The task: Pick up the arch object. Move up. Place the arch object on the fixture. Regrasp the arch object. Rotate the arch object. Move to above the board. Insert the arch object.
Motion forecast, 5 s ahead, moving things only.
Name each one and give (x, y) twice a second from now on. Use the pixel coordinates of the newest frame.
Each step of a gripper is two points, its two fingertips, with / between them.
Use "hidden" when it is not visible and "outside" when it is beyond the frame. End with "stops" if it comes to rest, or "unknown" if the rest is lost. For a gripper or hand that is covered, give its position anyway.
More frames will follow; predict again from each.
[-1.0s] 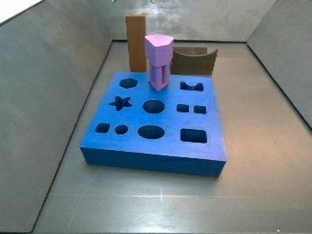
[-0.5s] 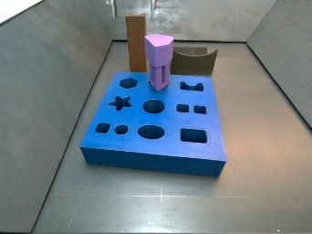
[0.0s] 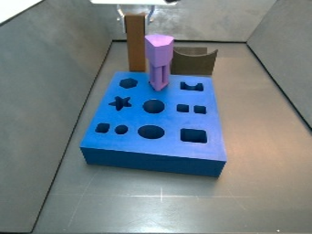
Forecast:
brown arch block: (136, 42) (138, 28) (140, 14) (142, 0) (147, 0) (155, 0) (168, 1) (182, 8) (194, 23) (200, 35) (207, 47)
gripper: (144, 34)/(130, 34) (150, 12)/(135, 13) outside outside outside outside outside outside outside (215, 23)/(195, 20) (224, 38)/(205, 36)

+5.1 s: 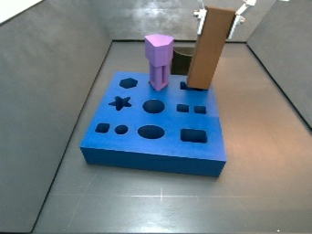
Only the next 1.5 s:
brown arch block: (209, 49) (197, 49) (197, 53) (197, 57)
blue board with shaped holes: (156, 121) (151, 121) (150, 122) (149, 123)
gripper: (224, 38)/(205, 36) (211, 39)/(192, 36) (214, 41)/(195, 37) (211, 52)/(192, 48)

